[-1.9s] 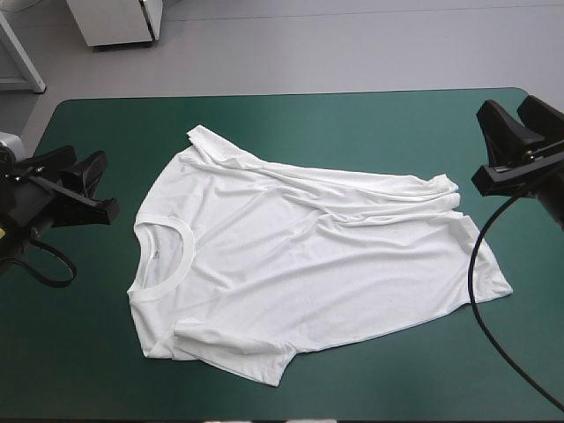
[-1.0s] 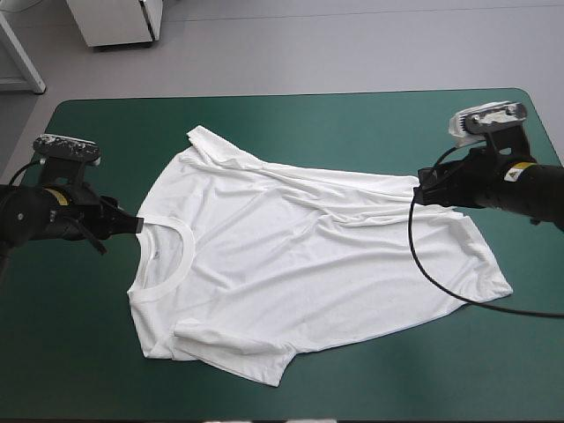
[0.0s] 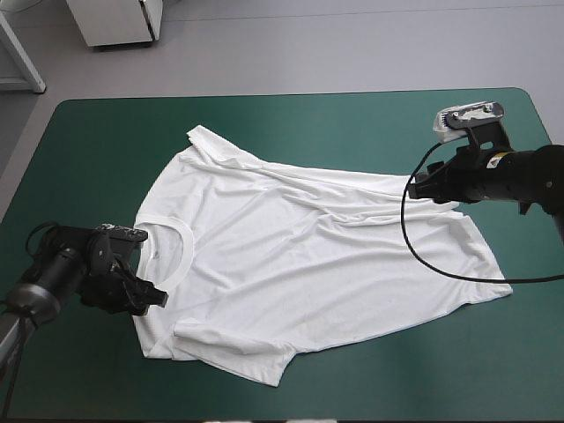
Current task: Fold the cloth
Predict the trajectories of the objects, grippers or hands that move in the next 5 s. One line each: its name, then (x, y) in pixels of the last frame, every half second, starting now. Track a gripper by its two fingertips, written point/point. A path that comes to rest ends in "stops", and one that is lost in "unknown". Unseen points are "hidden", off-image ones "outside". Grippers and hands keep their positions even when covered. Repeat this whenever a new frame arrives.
white T-shirt: (298, 252) (298, 252) (251, 245) (216, 226) (208, 221) stops
left gripper: (144, 287)/(139, 313) (150, 302)/(149, 311) (90, 210)/(91, 215) (67, 139)/(70, 144) (69, 137)/(73, 149) (80, 136)/(85, 155) (120, 141)/(120, 168) (176, 203)/(165, 237) (217, 284)/(198, 316) (241, 319)/(221, 343) (258, 328)/(241, 344)
right gripper: (434, 166)/(441, 202) (420, 172)/(428, 207) (409, 173)/(417, 203) (387, 176)/(396, 204) (372, 191)/(375, 222) (370, 198)/(370, 230) (407, 182)/(409, 216) (422, 178)/(425, 210) (386, 179)/(391, 206) (382, 178)/(387, 205) (378, 181)/(383, 207)

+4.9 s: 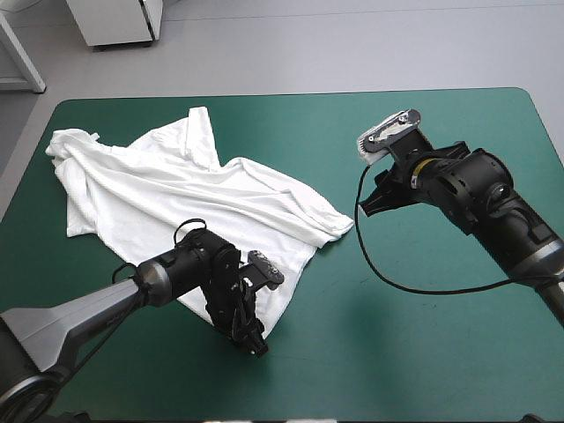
white T-shirt: (204, 219) (204, 219) (203, 221) (202, 224) (202, 224) (202, 223) (227, 213) (265, 188) (277, 161) (268, 180) (276, 201)
left gripper: (259, 327)/(241, 345) (253, 332)/(244, 341) (246, 343)/(242, 346) (241, 352)/(236, 356) (241, 352)/(237, 355) (236, 343)/(232, 346) (212, 268)/(208, 272) (153, 135)/(153, 142) outside outside outside
right gripper: (382, 178)/(387, 205) (365, 189)/(372, 214) (353, 194)/(360, 216) (343, 199)/(349, 219) (337, 216)/(340, 228) (338, 232)/(341, 237) (364, 194)/(367, 200) (415, 107)/(417, 113) outside outside outside

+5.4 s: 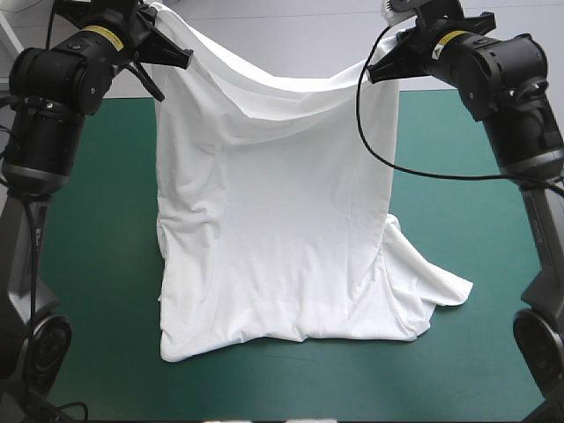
white T-shirt: (286, 219) (289, 218) (290, 238) stops
left gripper: (152, 11)/(155, 17) (186, 56)/(187, 61) (207, 103)/(204, 113) (175, 86)/(170, 111) (158, 212)/(146, 241) (165, 275)/(154, 304) (177, 294)/(172, 320) (178, 307)/(175, 321) (180, 315)/(177, 320) (182, 306)/(180, 311) (178, 281)/(176, 287)
right gripper: (397, 38)/(398, 44) (389, 82)/(391, 88) (371, 132)/(374, 140) (413, 92)/(417, 118) (424, 177)/(432, 208) (426, 226)/(435, 257) (430, 243)/(441, 273) (435, 254)/(446, 282) (435, 270)/(443, 289) (427, 278)/(432, 288) (426, 267)/(428, 272)

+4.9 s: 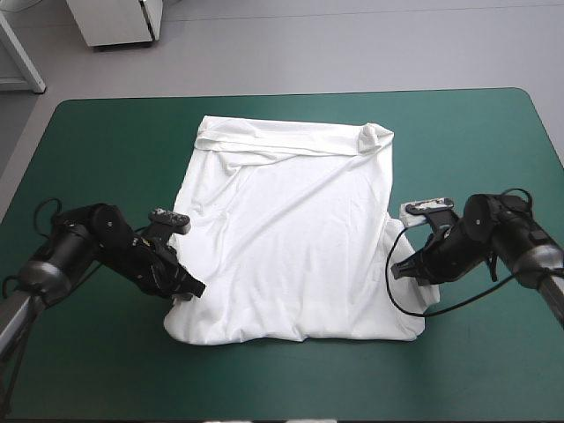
white T-shirt: (290, 238) (292, 226) (291, 279) (296, 259) (301, 239) (303, 245) stops
left gripper: (183, 293)/(181, 298) (130, 191)/(131, 198) (24, 146)/(28, 154) (107, 114)/(109, 122) (191, 83)/(190, 89) (217, 104)/(216, 110) (211, 107)/(206, 124) (191, 138)/(182, 164) (163, 194)/(155, 225) (163, 283)/(163, 312) (168, 298)/(167, 326)
right gripper: (420, 278)/(423, 284) (466, 180)/(468, 187) outside outside (409, 101)/(411, 108) (390, 120)/(392, 125) (403, 115)/(410, 134) (423, 128)/(429, 154) (442, 166)/(447, 198) (428, 241)/(438, 273) (430, 242)/(441, 274)

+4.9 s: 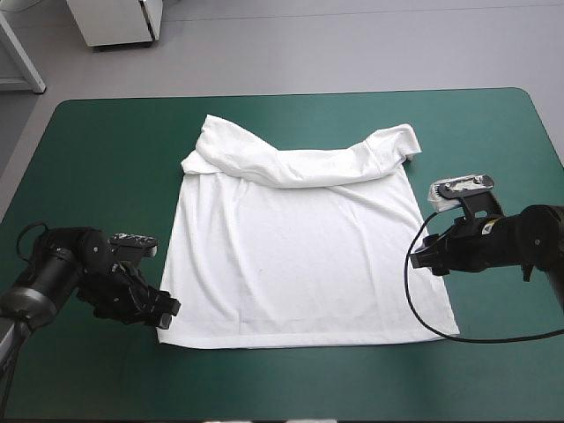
white T-shirt: (303, 247) (303, 247) (303, 247) (302, 248) (302, 248) (285, 199) (284, 186) (292, 181) (274, 150) (278, 72) (280, 45)
left gripper: (166, 298)/(163, 327) (174, 297)/(177, 322) (173, 315)/(171, 321) (171, 319)/(169, 325) (171, 320)/(168, 326) (160, 220)/(159, 226) outside outside outside outside outside
right gripper: (429, 241)/(440, 274) (433, 244)/(444, 275) (435, 254)/(446, 284) (436, 306)/(444, 332) (440, 324)/(444, 334) (416, 223)/(418, 230) outside outside outside outside outside

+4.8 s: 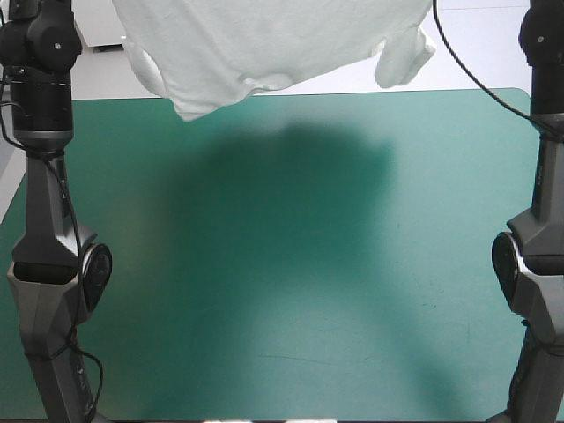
white T-shirt: (271, 25) (291, 74) (291, 98) (296, 139) (303, 197) (304, 235) (304, 255) stops
left gripper: outside (190, 20)/(190, 26) (193, 59)/(192, 65) (189, 146)/(187, 153) (171, 255)/(170, 261) (160, 321)/(159, 327) (156, 343)/(152, 359) (159, 280)/(151, 309) (166, 205)/(162, 229) (169, 200)/(169, 219) (170, 213)/(169, 223)
right gripper: outside (421, 15)/(422, 21) (419, 63)/(420, 69) (425, 129)/(427, 136) (451, 247)/(453, 254) (461, 333)/(462, 339) (463, 360)/(467, 376) (460, 274)/(466, 305) (434, 174)/(436, 199) (412, 163)/(409, 185) (411, 175)/(406, 196)

